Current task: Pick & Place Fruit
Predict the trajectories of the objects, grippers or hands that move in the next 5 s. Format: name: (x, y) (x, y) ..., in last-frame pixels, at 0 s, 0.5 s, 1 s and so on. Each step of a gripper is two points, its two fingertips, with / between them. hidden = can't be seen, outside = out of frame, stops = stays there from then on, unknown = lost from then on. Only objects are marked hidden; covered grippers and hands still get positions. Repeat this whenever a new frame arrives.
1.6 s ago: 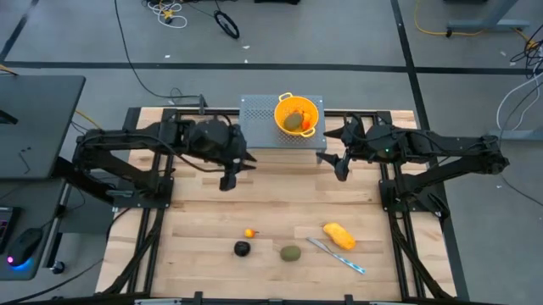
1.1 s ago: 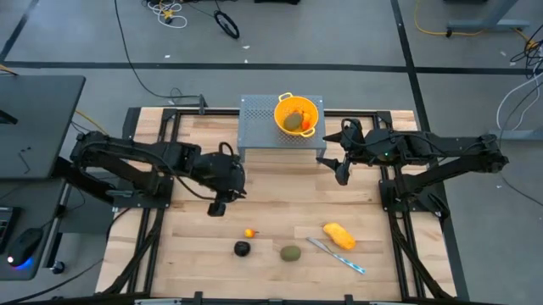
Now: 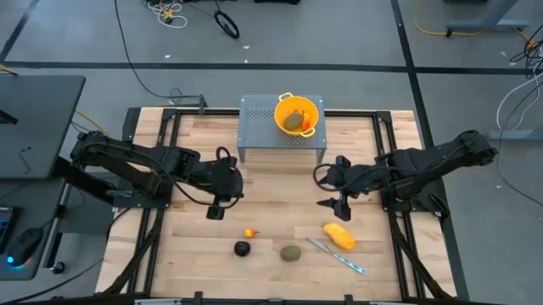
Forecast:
robot's left gripper: (243, 195)/(242, 196) (242, 200)/(241, 204) (244, 200)/(240, 215) (246, 226)/(240, 243) (244, 241)/(234, 257) (244, 242)/(234, 261) (247, 240)/(236, 258) (247, 240)/(237, 258) (249, 241)/(238, 259) (249, 243)/(239, 261) (247, 246)/(239, 260)

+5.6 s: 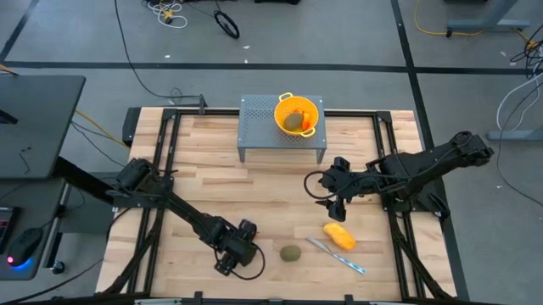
dark plum: hidden hidden hidden hidden hidden hidden hidden (265, 142) (269, 136) (271, 120) (273, 103)
small potted plant: hidden hidden hidden hidden hidden hidden hidden (6, 19) (22, 102) stops
robot's left gripper: (249, 246)/(241, 259) (257, 243)/(248, 258) (253, 230)/(246, 245) (252, 211)/(246, 227) (255, 193)/(250, 210) (257, 182)/(253, 198) (261, 155)/(260, 172) (264, 134)/(266, 151) (269, 128)/(271, 145) (271, 113)/(274, 131) (273, 95)/(278, 112)
robot's right gripper: (316, 202)/(319, 183) (316, 202)/(319, 183) (317, 203)/(319, 182) (317, 202)/(319, 182) (317, 202)/(319, 182) (317, 202)/(319, 182) (314, 200)/(317, 180) (309, 194)/(315, 174) (307, 188)/(316, 171) (307, 184)/(316, 168) (307, 183)/(316, 167)

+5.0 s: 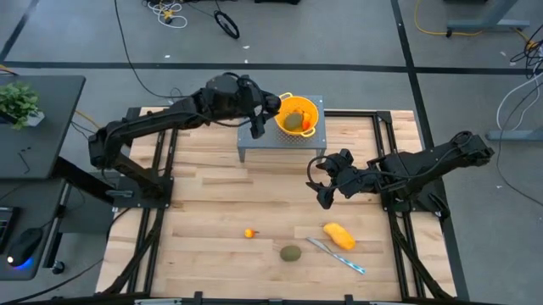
dark plum: (273, 103) (282, 106) (286, 107) (287, 107) (289, 103) (289, 98) (290, 103) (290, 109) stops
robot's left gripper: (273, 95)/(278, 112) (283, 98)/(288, 113) (287, 101)/(291, 116) (285, 99)/(290, 113) (287, 100)/(293, 113) (289, 91)/(294, 105) (289, 104)/(294, 117) (290, 104)/(295, 117) (290, 102)/(295, 119) (292, 91)/(297, 110) (295, 86)/(301, 106)

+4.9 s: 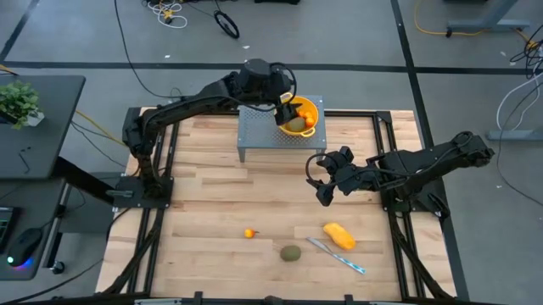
robot's left gripper: (295, 84)/(301, 104) (289, 90)/(294, 111) (286, 99)/(290, 119) (289, 119)/(292, 138) (291, 123)/(294, 143) (286, 136)/(290, 156) (265, 146)/(268, 168) (255, 174)/(254, 196) (251, 194)/(247, 217) (244, 202)/(240, 225) (250, 222)/(246, 244)

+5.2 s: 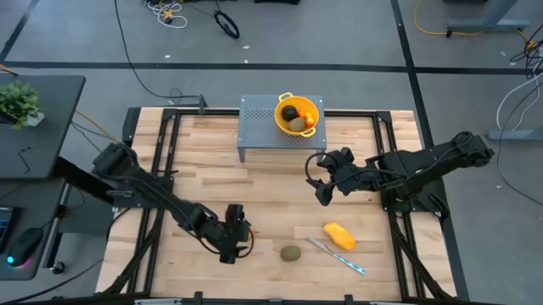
robot's left gripper: (251, 225)/(248, 247) (251, 225)/(250, 245) (251, 223)/(251, 243) (253, 221)/(252, 239) (253, 222)/(252, 239) (252, 222)/(251, 239) (252, 222)/(252, 239) (252, 227)/(252, 237) (252, 229)/(251, 237) (255, 225)/(254, 233) (255, 210)/(255, 219)

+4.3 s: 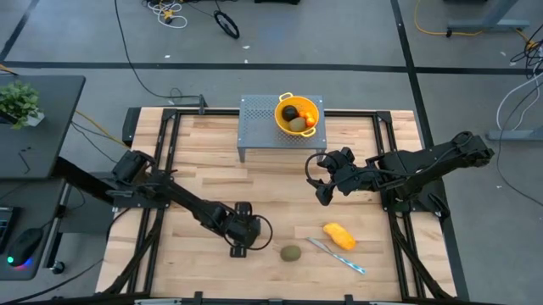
small orange cherry: hidden hidden hidden hidden hidden (260, 125) (268, 117) (287, 108) (287, 108) (288, 110) (287, 113)
robot's left gripper: (253, 228)/(252, 236) (256, 216)/(255, 225) (256, 193)/(256, 202) (254, 159)/(256, 168) (260, 140)/(261, 149) (263, 121)/(265, 130) (270, 113)/(273, 122) (288, 104)/(290, 112) (287, 101)/(290, 109) (289, 108)/(291, 116) (288, 108)/(291, 117)

